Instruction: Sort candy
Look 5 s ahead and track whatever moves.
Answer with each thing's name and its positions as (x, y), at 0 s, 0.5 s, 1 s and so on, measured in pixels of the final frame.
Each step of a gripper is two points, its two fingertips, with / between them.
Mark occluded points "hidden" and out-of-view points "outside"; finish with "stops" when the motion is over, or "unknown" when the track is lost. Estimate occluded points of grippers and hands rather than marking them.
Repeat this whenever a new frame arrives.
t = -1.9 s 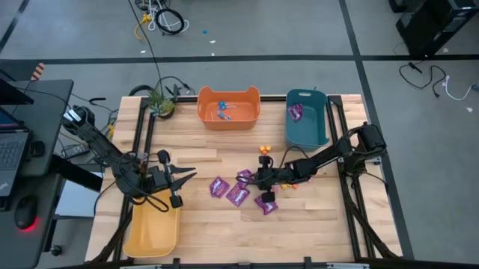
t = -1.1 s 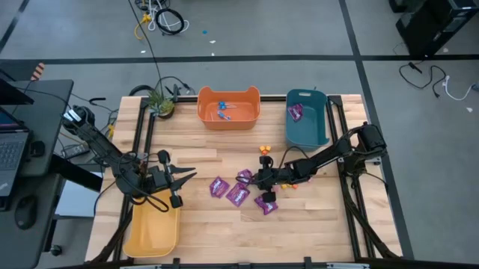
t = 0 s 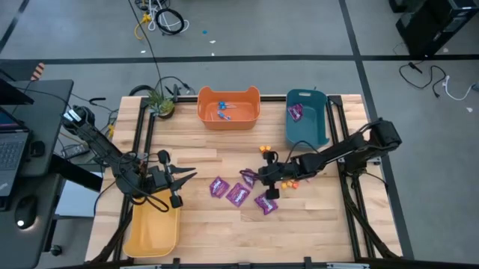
purple candy packet: (250, 178) (251, 175) (249, 174) (249, 174) (250, 174) (250, 173) (254, 162) (264, 152) (272, 145) (283, 133) (296, 116)
robot's right gripper: (254, 177)/(254, 177) (258, 177)/(258, 175) (257, 178)/(257, 170) (256, 178)/(256, 171) (256, 175)/(256, 175) (256, 173)/(256, 173) (261, 163)/(261, 163) (272, 153)/(272, 153) (280, 145)/(280, 145) (288, 137)/(288, 137) (300, 121)/(300, 121)

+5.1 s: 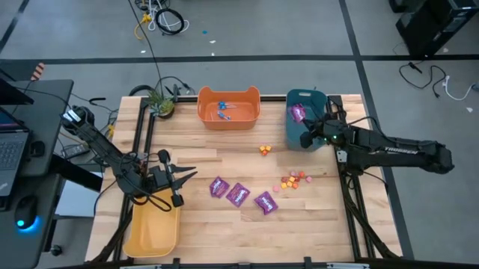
purple candy packet: (299, 113) (302, 117) (305, 121) (306, 126) (307, 133) (296, 134) stops
robot's right gripper: (304, 121)/(304, 121) (310, 128)/(310, 128) (310, 129)/(310, 129) (310, 132)/(310, 132) (310, 131)/(311, 131) (309, 129)/(311, 128) (287, 131)/(288, 129) (278, 167)/(278, 164) (269, 193)/(267, 188) (269, 205)/(267, 200) (272, 211)/(269, 202)

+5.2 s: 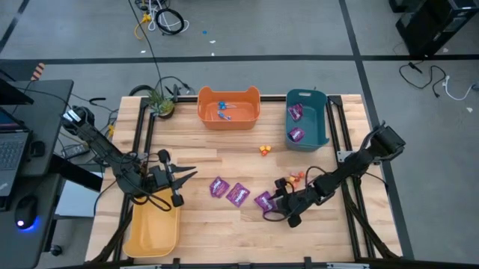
purple candy packet: (266, 203) (266, 203) (265, 203) (265, 201) (265, 186) (272, 155) (287, 123) (298, 111) (302, 111) (305, 112) (305, 115)
robot's right gripper: (272, 212)/(268, 201) (270, 212)/(267, 202) (268, 208)/(267, 203) (268, 205)/(268, 204) (266, 192)/(266, 191) (273, 161)/(273, 160) (285, 122)/(286, 122) (299, 117)/(300, 117) (306, 117)/(306, 117) stops

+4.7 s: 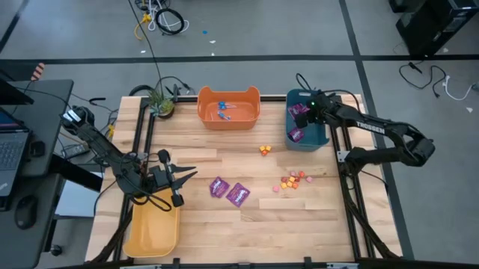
robot's right gripper: (307, 114)/(308, 114) (305, 117)/(307, 116) (303, 116)/(308, 114) (299, 113)/(304, 111) (281, 122)/(283, 118) (272, 147)/(271, 140) (260, 163)/(259, 157) (252, 179)/(252, 173) (242, 189)/(241, 183) (243, 195)/(242, 189) (243, 198)/(243, 189)

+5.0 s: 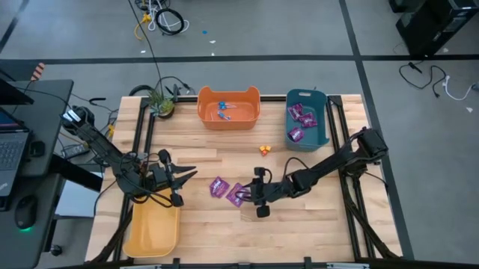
purple candy packet: (237, 194) (237, 194) (237, 194) (237, 194) (236, 194) (235, 193) (237, 196) (238, 194) (244, 177) (258, 150) (276, 126)
robot's right gripper: (243, 198)/(243, 189) (242, 201)/(242, 189) (243, 202)/(242, 189) (243, 201)/(243, 188) (244, 200)/(244, 188) (244, 197)/(243, 190) (244, 194)/(244, 194) (244, 194)/(244, 194) (251, 177)/(251, 177) (266, 150)/(266, 150) (285, 128)/(285, 128)

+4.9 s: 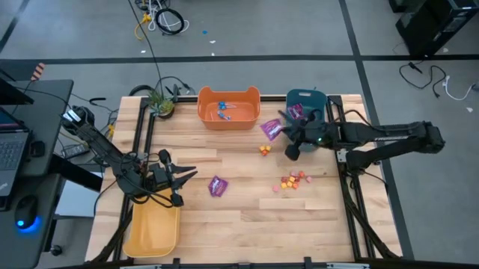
purple candy packet: (272, 129) (292, 114) (305, 111) (307, 114) (305, 114) stops
robot's right gripper: (281, 131)/(281, 131) (298, 119)/(298, 119) (311, 116)/(311, 116) (314, 119)/(314, 119) (310, 118)/(310, 118) (308, 115)/(308, 115) (306, 115)/(309, 114) (304, 114)/(310, 111) (293, 113)/(298, 109) (267, 140)/(268, 134) (248, 159)/(248, 152)

